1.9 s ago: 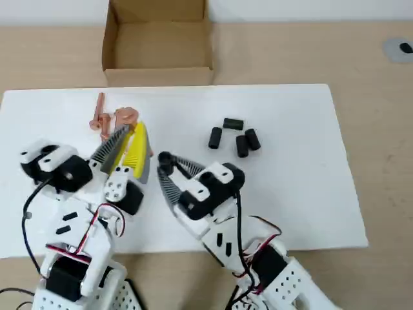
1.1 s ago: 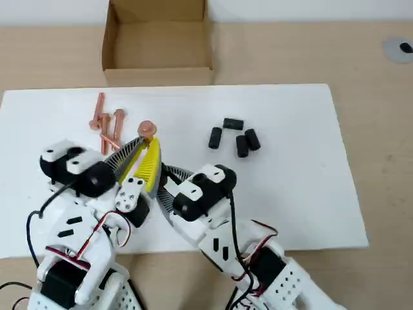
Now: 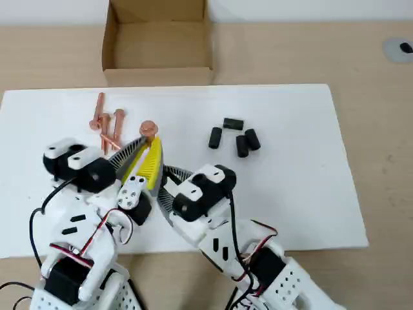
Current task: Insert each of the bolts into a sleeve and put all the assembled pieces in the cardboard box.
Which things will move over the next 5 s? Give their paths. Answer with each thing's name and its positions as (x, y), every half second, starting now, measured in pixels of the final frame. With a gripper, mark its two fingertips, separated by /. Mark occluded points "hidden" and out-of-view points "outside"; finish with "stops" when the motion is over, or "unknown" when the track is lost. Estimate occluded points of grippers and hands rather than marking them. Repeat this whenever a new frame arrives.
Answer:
copper bolt: (149, 134) (152, 150) (155, 164) (163, 167) (185, 131) hidden hidden hidden hidden hidden hidden
black sleeve: (161, 174) (160, 175) (161, 175) (164, 173) (186, 137) hidden hidden hidden hidden hidden hidden
left gripper: (145, 136)/(157, 136) (146, 151)/(159, 151) (149, 166)/(163, 168) (149, 178)/(170, 186) (88, 138)/(111, 135) (86, 129)/(106, 122) (101, 140)/(118, 135) (98, 147)/(116, 143) (93, 152)/(112, 148) (88, 146)/(108, 143) (82, 134)/(100, 132)
right gripper: (156, 180)/(166, 167) (156, 180)/(166, 167) (156, 180)/(167, 166) (157, 176)/(171, 162) (178, 140)/(194, 127) (178, 74)/(193, 65) (178, 45)/(192, 40) (182, 56)/(197, 52) (183, 63)/(201, 58) (191, 46)/(212, 40) (217, 68)/(241, 63)

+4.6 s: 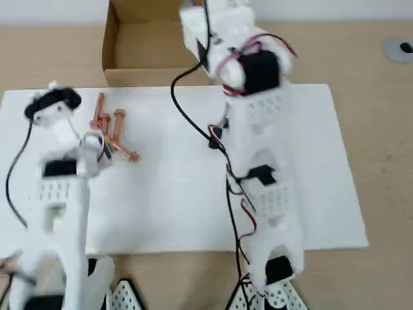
copper bolt: (105, 133) (105, 133) (105, 133) (105, 134) (105, 133) (106, 132) (111, 149) (115, 167) stops
copper bolt: (117, 129) (117, 129) (117, 129) (118, 127) (123, 128) (145, 136) (150, 138) stops
left gripper: (86, 139)/(106, 137) (81, 132)/(99, 130) (86, 140)/(103, 139) (92, 138)/(105, 138) (95, 136)/(105, 135) (97, 136)/(106, 135) (90, 124)/(100, 123) (71, 155)/(85, 156) (70, 170)/(86, 171) (86, 169)/(103, 170) (92, 168)/(107, 167)
right gripper: (196, 42)/(217, 37) (223, 74)/(247, 70) (237, 121)/(256, 119) (236, 126)/(255, 123) stops

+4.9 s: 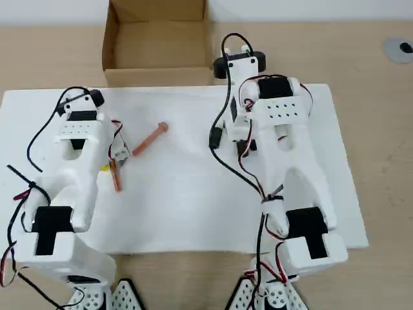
copper bolt: (114, 169) (113, 166) (109, 166) (99, 152) (97, 149) (97, 149) (97, 149) (98, 147) (101, 140) (120, 140) (122, 138)
copper bolt: (119, 142) (117, 135) stops
black sleeve: (215, 138) (215, 138) (215, 138) (215, 138) (215, 139) (214, 134) (212, 129) (210, 125) hidden hidden hidden
left gripper: (91, 168)/(107, 168) (94, 167)/(106, 164) (96, 163)/(106, 158) (95, 154)/(107, 151) (95, 153)/(108, 150) (95, 153)/(108, 150) (95, 153)/(108, 150) (96, 150)/(108, 147) (98, 143)/(109, 139) (116, 143)/(127, 141) (119, 141)/(130, 138)
right gripper: (236, 129)/(255, 126) (236, 129)/(255, 126) (236, 129)/(255, 126) (213, 139)/(234, 134) (207, 140)/(227, 136) (206, 135)/(224, 132) (205, 130)/(220, 127) (203, 116)/(217, 113) (201, 89)/(216, 84) (212, 97)/(228, 91) (208, 134)/(223, 127)

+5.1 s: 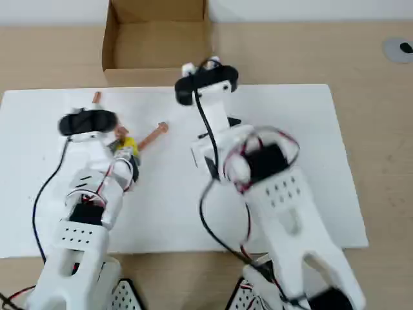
copper bolt: (122, 137) (111, 125) (115, 122) (127, 125) (140, 127) (143, 132) (139, 139) (138, 143) (137, 147) (137, 144) (139, 136)
black sleeve: hidden (194, 136) (187, 142) (177, 150) (166, 159) (160, 167) (157, 174) stops
left gripper: (118, 140)/(129, 138) (108, 128)/(119, 123) (110, 123)/(123, 119) (121, 125)/(136, 123) (132, 126)/(149, 126) (134, 131)/(151, 131) (131, 138)/(147, 138) (130, 144)/(146, 142) (130, 150)/(145, 147) (131, 147)/(146, 144) (132, 138)/(147, 136)
right gripper: (206, 143)/(221, 136) (192, 140)/(206, 130) (180, 145)/(193, 133) (170, 155)/(183, 141) (161, 165)/(172, 150) (155, 174)/(165, 157) (151, 181)/(160, 163) stops

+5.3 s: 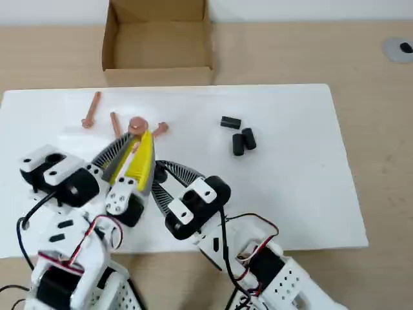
copper bolt: (139, 132) (145, 134) (144, 136) (141, 139) (150, 163) (154, 168) (162, 168) hidden hidden hidden hidden
left gripper: (132, 133)/(148, 132) (139, 136)/(152, 134) (137, 138)/(152, 136) (135, 140)/(149, 138) (144, 162)/(158, 161) (146, 166)/(162, 168) (142, 176)/(161, 185) (109, 169)/(127, 170) (77, 161)/(94, 155) stops
right gripper: (153, 181)/(163, 162) (154, 180)/(164, 161) (154, 181)/(163, 163) (154, 183)/(163, 164) (155, 180)/(165, 161) (154, 179)/(165, 161) (156, 174)/(170, 158) (164, 115)/(178, 103) (172, 56)/(186, 49) (177, 59)/(191, 54) (182, 63)/(196, 59)

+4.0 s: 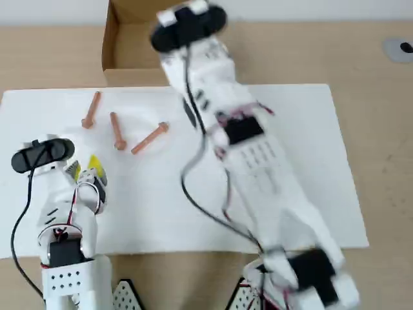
left gripper: (77, 161)/(94, 155) (77, 163)/(94, 156) (78, 164)/(94, 157) (79, 165)/(95, 158) (81, 170)/(97, 163) (87, 160)/(104, 155) (108, 139)/(126, 134) (128, 136)/(144, 129) (132, 139)/(144, 131) (136, 142)/(145, 132) (136, 142)/(145, 132)
right gripper: (172, 56)/(186, 49) (177, 59)/(191, 54) (182, 63)/(196, 59) (187, 67)/(201, 64) (192, 67)/(209, 63) (207, 77)/(226, 72) (232, 108)/(252, 104) (243, 129)/(263, 126) (239, 127)/(260, 125) (238, 131)/(259, 128) (242, 137)/(262, 135)

